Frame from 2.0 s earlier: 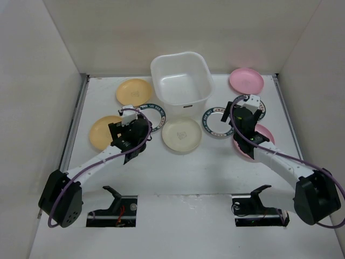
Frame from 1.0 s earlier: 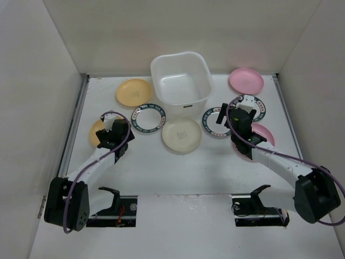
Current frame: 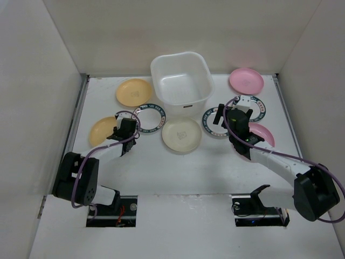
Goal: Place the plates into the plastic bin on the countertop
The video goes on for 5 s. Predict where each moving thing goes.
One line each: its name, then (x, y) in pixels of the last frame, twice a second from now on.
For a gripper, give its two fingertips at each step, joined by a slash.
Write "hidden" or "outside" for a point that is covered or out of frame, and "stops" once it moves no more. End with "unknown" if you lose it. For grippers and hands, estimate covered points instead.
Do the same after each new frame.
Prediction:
yellow plate: (107, 133) (103, 143) (134, 103) (164, 72) (175, 85) stops
pink plate: (254, 141) (254, 141) (254, 141) (254, 141) (254, 141) (254, 141) (254, 141) (254, 141) (255, 143) (259, 149) (240, 78)
robot's left gripper: (123, 141)/(128, 140) (121, 138)/(122, 138) (137, 102)/(138, 102) (183, 78)/(184, 79) (189, 88)/(190, 89) (184, 84)/(193, 96) (163, 62)/(186, 71) (127, 121)/(148, 122) (123, 126)/(144, 126) stops
robot's right gripper: (218, 113)/(236, 116) (218, 112)/(236, 115) (218, 111)/(236, 115) (212, 115)/(230, 118) (205, 123)/(222, 125) (203, 127)/(220, 128) (226, 120)/(245, 125) (233, 139)/(246, 142) (235, 144)/(243, 146) (243, 141)/(244, 141) (218, 79)/(218, 79)

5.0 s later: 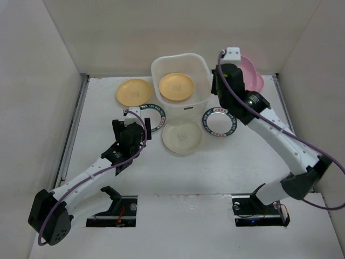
pink plate: (239, 75) (189, 79) (183, 85) (178, 85) stops
white plate with green rim: (148, 118) (148, 118) (148, 118) (148, 118) (148, 118) (149, 118) (150, 113) (138, 88) (169, 73) (184, 72) (185, 83)
robot's left gripper: (123, 127)/(144, 126) (123, 127)/(144, 126) (124, 127)/(145, 126) (128, 129)/(148, 128) (124, 137)/(138, 130) (135, 129)/(140, 121) (140, 128)/(140, 127) (121, 107)/(121, 106) (154, 77)/(155, 76) (171, 70)/(172, 70) (173, 80)/(174, 80)
robot's right gripper: (218, 79)/(218, 79) (176, 86)/(176, 85) (173, 86)/(175, 85) (171, 88)/(183, 82) (186, 104)/(201, 98) (197, 115)/(212, 110) (205, 115)/(221, 110) (210, 112)/(227, 110) (225, 110)/(241, 112) (239, 116)/(252, 123) (251, 119)/(261, 130)

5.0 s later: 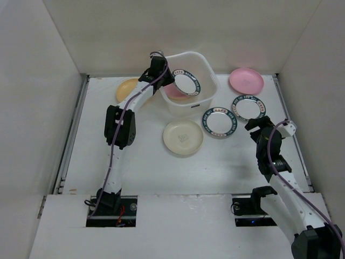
white plate with green rim: (185, 83) (185, 87) (182, 86) (182, 86) (182, 86) (182, 86) (182, 86) (182, 86) (181, 85) stops
white plate with green rim: (249, 108) (249, 108) (249, 108) (248, 108) (248, 106) (254, 90) (206, 71) (191, 79) (184, 87) (178, 85) (178, 85)
robot's left gripper: (173, 80)/(174, 80) (171, 83)/(187, 80) (158, 70)/(179, 69) (135, 112)/(155, 110) (126, 131)/(146, 128) (126, 132)/(145, 128) (122, 132)/(140, 126) (121, 132)/(139, 125) (117, 133)/(134, 125) (117, 118)/(129, 106) (125, 106)/(130, 98)
robot's right gripper: (251, 119)/(261, 130) (253, 123)/(262, 135) (254, 126)/(259, 138) (253, 116)/(255, 124) (253, 121)/(253, 121) (267, 100)/(267, 100) (217, 77)/(217, 77) (202, 82)/(202, 82) (194, 87)/(200, 89) (196, 86)/(211, 87) (207, 100)/(223, 101)

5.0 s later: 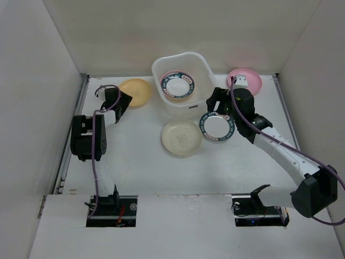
yellow plate: (134, 92) (136, 89) (135, 91) (139, 56) (164, 67) (188, 82) (189, 91) stops
pink plate: (245, 81) (245, 81) (245, 81) (245, 81) (245, 81) (245, 81) (245, 81) (245, 81) (245, 81) (244, 81) (237, 75)
robot's left gripper: (125, 106)/(130, 98) (126, 104)/(129, 98) (125, 102)/(125, 101) (119, 75)/(120, 74) (160, 60)/(161, 60) (172, 77)/(174, 77) (163, 77)/(181, 78) (153, 96)/(174, 97) (136, 114)/(157, 112) (127, 120)/(148, 117) (125, 126)/(146, 123)
robot's right gripper: (207, 100)/(223, 101) (210, 100)/(225, 102) (213, 101)/(228, 104) (225, 106)/(239, 111) (237, 110)/(249, 118) (243, 109)/(254, 118) (255, 104)/(263, 115) (249, 90)/(254, 100) (249, 90)/(252, 100) (250, 92)/(251, 95) (248, 100)/(248, 100)

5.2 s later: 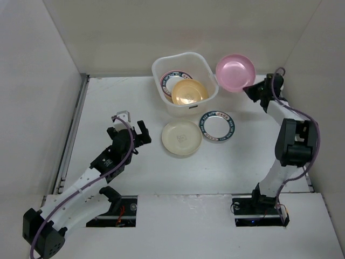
pink plate: (236, 73) (196, 52) (189, 80) (187, 90) (190, 91) stops
cream plate: (182, 138) (182, 138) (182, 138) (182, 138) (182, 138) (180, 138) (165, 131) (168, 100) (179, 89) (186, 85) (190, 90)
robot's left gripper: (127, 133)/(147, 129) (135, 144)/(154, 141) (138, 147)/(156, 143) (145, 147)/(162, 142) (153, 143)/(165, 137) (165, 140)/(166, 140) (141, 135)/(142, 134) (149, 102)/(150, 102) (163, 79)/(165, 79) (170, 80)/(172, 79) (161, 77)/(179, 77)
robot's right gripper: (244, 89)/(244, 89) (214, 64)/(214, 64) (203, 85)/(204, 85) (197, 80)/(210, 83) (206, 97)/(220, 100) (214, 103)/(227, 106) (219, 108)/(231, 113) (222, 120)/(234, 124) (227, 127)/(238, 133) (226, 130)/(237, 135) (225, 132)/(237, 138)

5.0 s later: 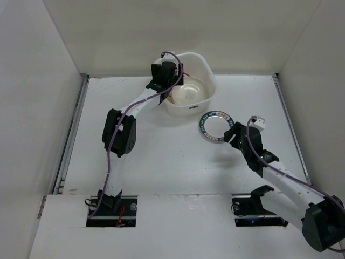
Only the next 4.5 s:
cream plate: (190, 91) (190, 91) (190, 91) (190, 91) (188, 90) (186, 90) (185, 90) stops
white plate with green rim: (217, 126) (217, 126) (217, 126) (215, 125) (211, 128) (206, 132) (206, 121) (193, 75) (183, 82) (182, 88)
robot's left gripper: (161, 77)/(179, 77) (145, 71)/(169, 70) (129, 115)/(150, 113) (124, 118)/(145, 114) (123, 121)/(144, 117) (118, 127)/(138, 122) (114, 131)/(133, 124) (117, 134)/(136, 127) stops
robot's right gripper: (225, 132)/(237, 138) (226, 132)/(236, 139) (224, 130)/(231, 137) (217, 131)/(223, 139) (217, 133)/(219, 137) (212, 141)/(212, 141) (219, 138)/(219, 138) (201, 74)/(201, 74) (195, 88)/(195, 88) (196, 88)/(200, 90)

